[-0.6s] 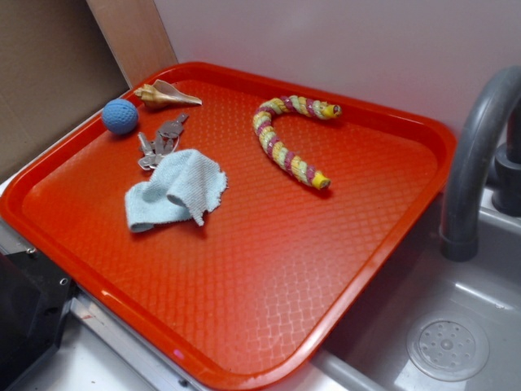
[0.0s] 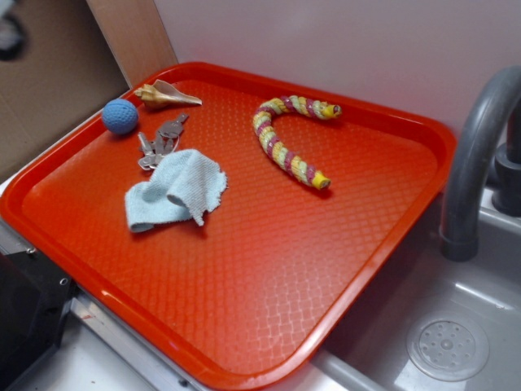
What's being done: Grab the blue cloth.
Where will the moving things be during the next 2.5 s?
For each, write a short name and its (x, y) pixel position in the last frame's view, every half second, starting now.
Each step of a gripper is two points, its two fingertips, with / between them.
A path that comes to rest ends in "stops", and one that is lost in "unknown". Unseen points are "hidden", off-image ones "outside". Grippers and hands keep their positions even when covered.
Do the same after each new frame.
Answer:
light blue cloth: (176, 191) (176, 191) (175, 193) (170, 194) (124, 157) (80, 121)
robot's right gripper: outside/(17, 42) (113, 116)/(168, 112) (173, 163)/(221, 168) (181, 178)/(219, 185) (159, 150)/(176, 153) (59, 53)/(71, 56)

